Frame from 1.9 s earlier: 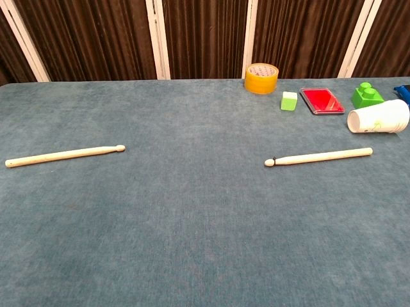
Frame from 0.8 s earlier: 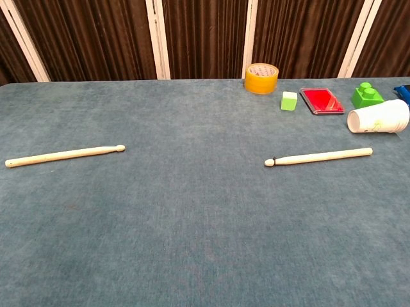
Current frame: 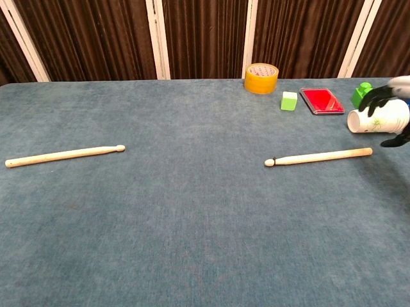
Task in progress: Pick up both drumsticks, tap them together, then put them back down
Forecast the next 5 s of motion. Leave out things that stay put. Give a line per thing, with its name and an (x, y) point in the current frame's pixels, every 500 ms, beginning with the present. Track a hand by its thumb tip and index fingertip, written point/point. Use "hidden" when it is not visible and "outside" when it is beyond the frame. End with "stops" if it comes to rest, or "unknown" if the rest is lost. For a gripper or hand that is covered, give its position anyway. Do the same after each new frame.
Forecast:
wooden drumstick with black band: (318, 157) (318, 157) (319, 157) (319, 158) (319, 158) (320, 159) (320, 158) (319, 158) (320, 157) (320, 156) (321, 136)
right robot hand: (382, 145)/(360, 110) (348, 161)/(334, 136) (336, 166)/(327, 148) (330, 167)/(323, 152) (327, 165)/(323, 153) (324, 163)/(322, 152) (321, 162)/(320, 152) (319, 162)/(320, 153) (319, 161)/(320, 153) (319, 160)/(320, 151) (321, 140)/(321, 130)

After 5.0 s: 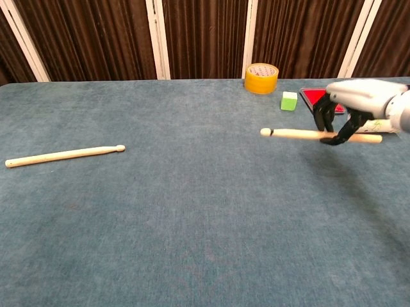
plain wooden drumstick: (65, 155) (65, 155) (65, 155) (65, 155) (65, 155) (65, 156) (65, 159) (64, 165) (62, 168) (55, 167) (45, 164)
wooden drumstick with black band: (321, 136) (339, 98) (351, 90) (366, 82) (380, 79) (387, 77) (391, 79) (393, 80) (397, 78) stops
left robot hand: outside outside outside (26, 150)/(33, 135) (36, 157)/(43, 142) (49, 166)/(54, 151) (55, 170)/(58, 156) (61, 172)/(64, 161) (63, 175)/(66, 164) (54, 173)/(57, 162) (44, 171)/(46, 160)
right robot hand: (321, 140)/(321, 130) (340, 103)/(342, 92) (351, 95)/(353, 84) (365, 87)/(366, 76) (377, 83)/(380, 72) (384, 81)/(388, 70) (387, 83)/(391, 72) (390, 84)/(393, 74) (392, 82)/(396, 72) stops

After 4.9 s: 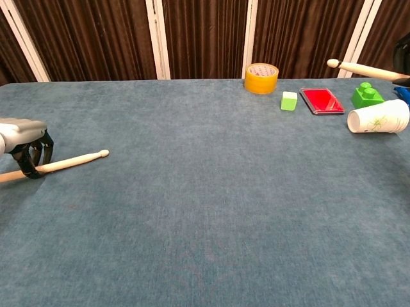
plain wooden drumstick: (44, 169) (50, 146) (78, 90) (116, 71) (146, 59) (167, 63) (192, 67) (204, 65) (216, 64) (207, 64) (137, 91)
wooden drumstick with black band: (397, 77) (393, 74) (381, 69) (346, 53) (311, 38) (283, 34) (268, 42) (262, 45) (263, 53) (268, 52) (324, 71)
left robot hand: (42, 175)/(45, 164) (49, 152)/(50, 141) (75, 99)/(74, 86) (113, 84)/(109, 72) (143, 73)/(137, 63) (163, 77)/(158, 66) (186, 83)/(181, 71) (198, 81)/(193, 70) (208, 81)/(203, 69) (200, 80)/(195, 68) (127, 104)/(125, 91)
right robot hand: (393, 82)/(397, 71) (390, 79)/(395, 68) (381, 74)/(386, 63) (345, 57)/(351, 47) (309, 41)/(315, 30) (280, 36)/(287, 26) (269, 47)/(275, 37) (265, 51)/(270, 41) (265, 59)/(270, 49) (270, 57)/(275, 47) (324, 75)/(328, 65)

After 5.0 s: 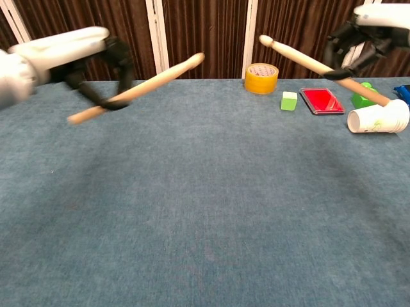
plain wooden drumstick: (137, 91) (66, 137) (63, 155) (69, 157) stops
wooden drumstick with black band: (324, 71) (340, 86) (352, 94) (357, 93) (358, 107) (336, 144) (304, 163) (306, 165) stops
left robot hand: (127, 104)/(125, 91) (61, 145)/(63, 133) (60, 161)/(62, 151) (61, 162)/(74, 149) (52, 141)/(75, 111) (25, 90)/(46, 57) (15, 77)/(37, 34) (9, 80)/(32, 37) (9, 81)/(32, 39) (4, 72)/(26, 29) outside
right robot hand: (324, 75)/(328, 65) (340, 91)/(343, 81) (349, 97)/(353, 87) (354, 97)/(359, 87) (355, 111)/(358, 100) (332, 149)/(333, 138) (301, 168)/(302, 157) (303, 170)/(304, 160) (307, 170)/(297, 153) (317, 161)/(293, 130) (378, 123)/(353, 64)

